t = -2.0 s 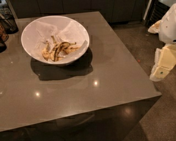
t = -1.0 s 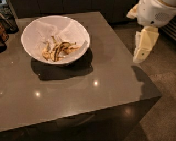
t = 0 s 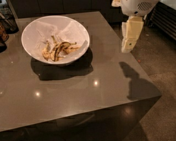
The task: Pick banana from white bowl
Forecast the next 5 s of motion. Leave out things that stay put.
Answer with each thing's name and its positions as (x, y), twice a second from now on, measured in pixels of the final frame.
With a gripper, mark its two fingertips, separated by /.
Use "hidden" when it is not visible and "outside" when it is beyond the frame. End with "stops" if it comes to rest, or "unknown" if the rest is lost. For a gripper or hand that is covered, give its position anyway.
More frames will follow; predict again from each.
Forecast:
robot gripper: (125, 51)/(113, 5) (109, 45)/(93, 3) (93, 39)/(71, 0) (89, 37)/(67, 0) (86, 36)/(62, 0) (83, 35)/(58, 0) (81, 37)/(55, 1) (78, 39)/(53, 7) (75, 39)/(52, 11) (72, 42)/(52, 16) (69, 44)/(52, 21)

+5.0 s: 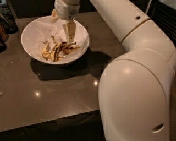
brown-spotted banana: (60, 49) (60, 49) (60, 49) (60, 49) (60, 49) (60, 50) (60, 50) (61, 49) (61, 47) (62, 44) (65, 43)
robot gripper: (69, 44)/(52, 21) (69, 48)/(53, 27) (68, 51)/(53, 32) (67, 54)/(54, 37) (64, 55)/(55, 42) (62, 55)/(56, 46) (62, 56)/(57, 47) (64, 53)/(59, 44) (65, 51)/(60, 41) (67, 48)/(62, 38) (69, 47)/(64, 37)

